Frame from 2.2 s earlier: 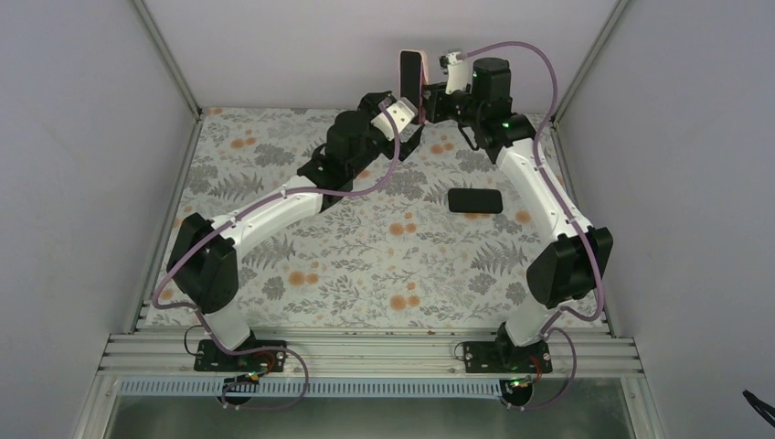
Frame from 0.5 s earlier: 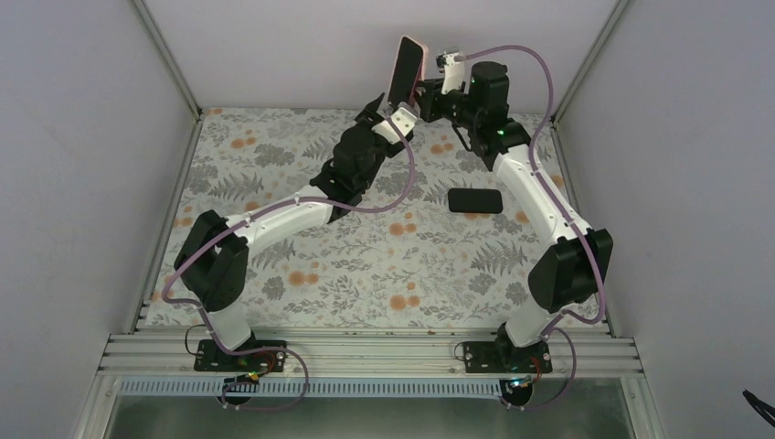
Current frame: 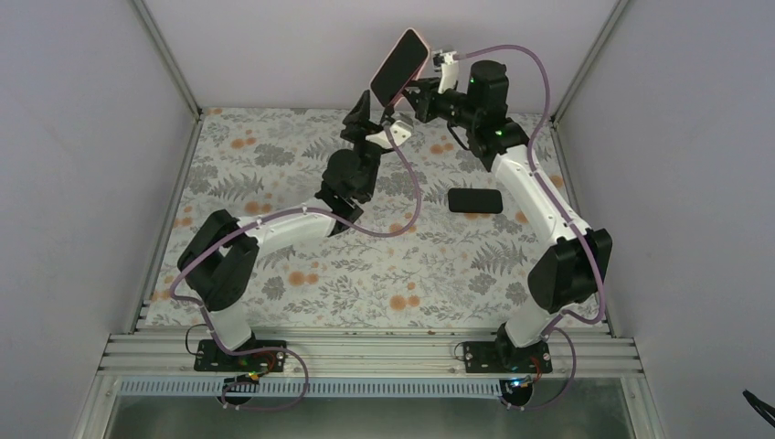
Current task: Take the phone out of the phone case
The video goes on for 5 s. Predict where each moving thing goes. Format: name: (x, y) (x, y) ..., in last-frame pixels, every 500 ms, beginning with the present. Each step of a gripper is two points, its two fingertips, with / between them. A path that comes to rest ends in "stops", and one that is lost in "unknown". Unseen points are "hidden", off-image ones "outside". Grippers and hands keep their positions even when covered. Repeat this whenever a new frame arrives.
black phone with magenta edge: (400, 68) (398, 83) (400, 94) (404, 90) (408, 86) (409, 84) (409, 83) (409, 82) (409, 80) (410, 73) (409, 69)
pink phone case: (401, 68) (399, 83) (401, 94) (405, 90) (410, 86) (411, 84) (411, 83) (411, 82) (411, 80) (412, 73) (410, 70)
robot's left gripper: (367, 91)/(388, 103) (369, 91)/(388, 98) (363, 91)/(396, 107) (377, 107)/(408, 136) (378, 105)/(409, 133) (370, 100)/(403, 126) (371, 98)/(403, 124) (373, 96)/(404, 119) (375, 93)/(404, 112) (379, 87)/(398, 98) (383, 88)/(393, 92)
robot's right gripper: (402, 85)/(403, 84) (397, 113)/(399, 113) (405, 112)/(407, 112) (411, 102)/(413, 102) (413, 101)/(414, 101) (412, 101)/(414, 101) (412, 100)/(413, 100) (412, 98)/(414, 98) (411, 99)/(412, 99) (407, 94)/(409, 93) (402, 91)/(404, 90)

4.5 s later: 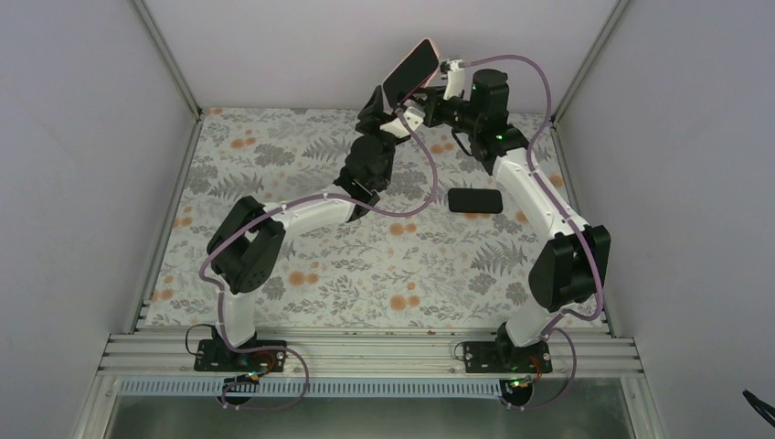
black phone with magenta edge: (411, 73) (409, 69) (407, 66) (404, 76) (376, 95) (334, 117) (318, 145) (302, 173) (295, 186) stops
pink phone case: (412, 73) (410, 70) (408, 67) (413, 79) (421, 101) (425, 122) (418, 146) (412, 170) (410, 183) stops
robot's left gripper: (379, 87)/(398, 97) (383, 88)/(393, 91) (387, 87)/(391, 88) (400, 100)/(402, 101) (378, 119)/(380, 121) (301, 131)/(302, 133) (273, 159)/(274, 161) (283, 182)/(285, 190) (296, 186)/(301, 213) (312, 198)/(316, 234) (329, 191)/(335, 227)
robot's right gripper: (407, 93)/(409, 93) (402, 90)/(404, 90) (402, 88)/(404, 87) (419, 94)/(421, 94) (433, 111)/(435, 111) (423, 159)/(425, 158) (415, 190)/(416, 190) (417, 189)/(418, 189) (425, 199)/(439, 192) (441, 211)/(464, 186) (469, 232)/(481, 198)

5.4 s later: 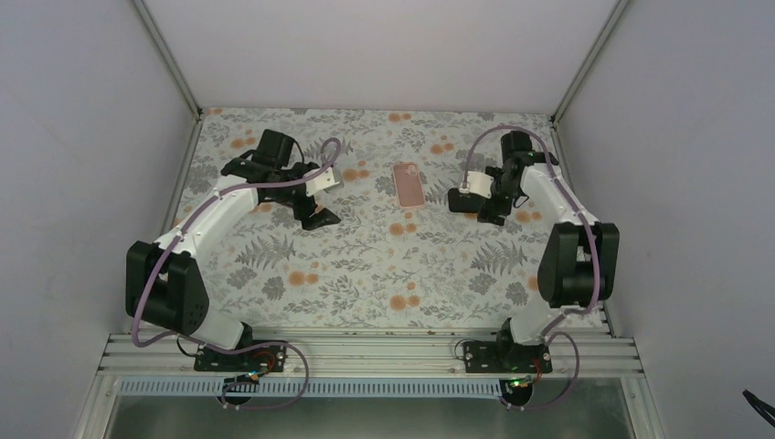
black phone in dark case: (475, 200) (475, 200) (475, 200) (473, 201) (470, 201) (467, 202) (463, 203) (456, 205) (443, 207) (413, 207) (402, 235)
robot's left gripper: (331, 187)/(339, 220) (322, 180)/(333, 212) (319, 187)/(330, 217) (321, 191)/(330, 221) (322, 199)/(330, 227) (322, 199)/(330, 227) (321, 198)/(331, 225) (318, 194)/(330, 221) (337, 169)/(349, 195) (372, 184)/(378, 204) (372, 189)/(378, 204)
robot's right gripper: (480, 220)/(486, 187) (483, 215)/(485, 182) (487, 206)/(489, 175) (487, 210)/(489, 182) (487, 220)/(488, 195) (483, 236)/(485, 208) (473, 226)/(483, 200) (469, 226)/(479, 205) (458, 227)/(467, 204) (423, 215)/(430, 186) (411, 206)/(417, 181)

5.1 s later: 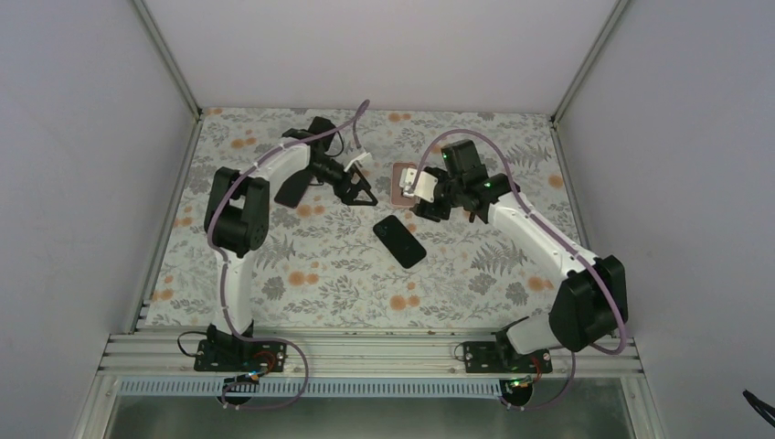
black phone in dark case: (400, 241) (400, 241) (400, 241) (400, 241) (402, 238) (406, 231) (409, 230) (409, 230) (409, 231) (401, 230) (386, 228)
robot's left gripper: (369, 188)/(376, 203) (355, 185)/(364, 200) (337, 195)/(352, 213) (331, 191)/(347, 209) (325, 192)/(342, 209) (321, 191)/(338, 208) (311, 189)/(329, 206) (307, 190)/(325, 206) (307, 189)/(325, 206) (307, 175)/(321, 209) (340, 197)/(339, 234)
robot's right gripper: (411, 209)/(417, 183) (410, 241)/(418, 215) (391, 276)/(400, 247) (387, 296)/(390, 267) (398, 286)/(406, 257) (404, 264)/(414, 233) (391, 238)/(402, 209) (395, 241)/(406, 212) (398, 240)/(407, 217) (393, 244)/(399, 223) (379, 236)/(379, 217)

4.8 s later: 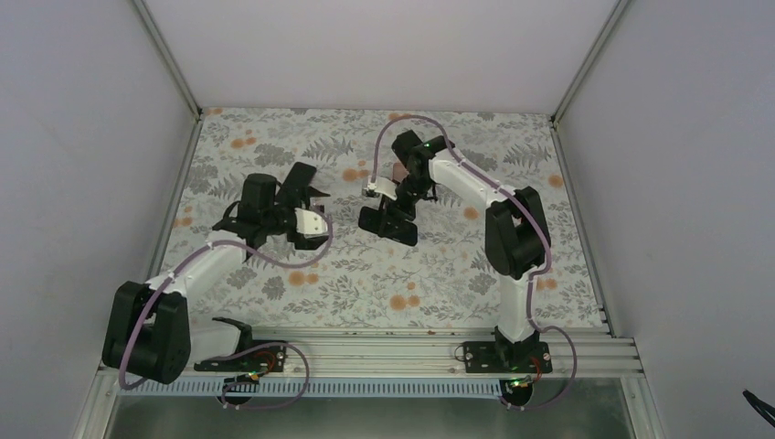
black phone in dark case: (387, 226) (384, 232) (382, 232) (383, 232) (385, 235) (377, 232) (370, 226) stops
robot's left gripper: (328, 196)/(331, 235) (353, 208)/(349, 238) (370, 213)/(365, 235) (370, 220)/(366, 235) (370, 227)/(368, 231) (357, 221)/(356, 225) (352, 227)/(350, 231) (351, 224)/(349, 228) (354, 216)/(353, 220) stops
robot's right gripper: (381, 234)/(382, 214) (378, 238)/(376, 220) (374, 238)/(372, 221) (374, 238)/(371, 220) (374, 243)/(372, 222) (398, 239)/(399, 206) (404, 230)/(412, 195) (404, 238)/(408, 206) (401, 234)/(404, 204) (401, 229)/(405, 202) (403, 227)/(406, 201)

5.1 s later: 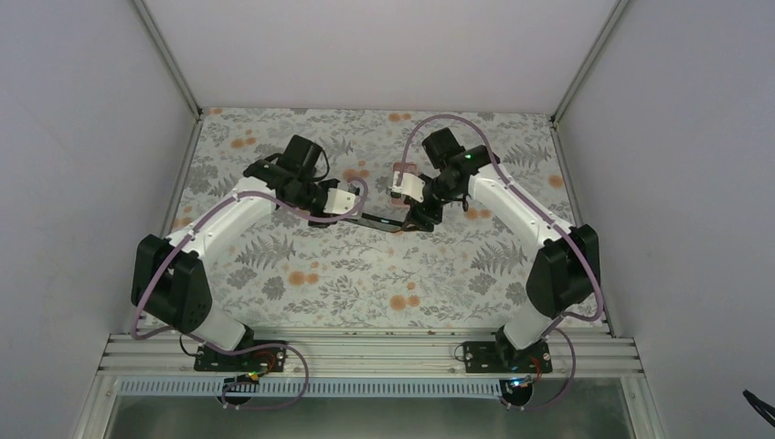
black phone in dark case: (373, 222) (380, 242) (378, 236) (382, 226) (381, 228) (381, 228) (379, 222) (383, 211) (390, 201) (392, 192) (383, 183)
robot's left gripper: (357, 216)/(356, 221) (363, 235)/(361, 239) (361, 229)/(360, 233) (365, 219)/(364, 223) (365, 221)/(364, 225) (365, 221)/(364, 225) (363, 219)/(362, 223) (372, 201)/(371, 205) (381, 196)/(380, 201) (382, 183)/(382, 187) (371, 169)/(371, 179)
robot's right gripper: (404, 227)/(408, 202) (403, 212)/(408, 187) (413, 240)/(414, 212) (412, 249)/(413, 223) (414, 242)/(416, 219) (414, 236)/(416, 216) (413, 225)/(417, 207) (404, 211)/(409, 193) (396, 203)/(398, 179) (393, 191)/(395, 169) (384, 181)/(384, 179)

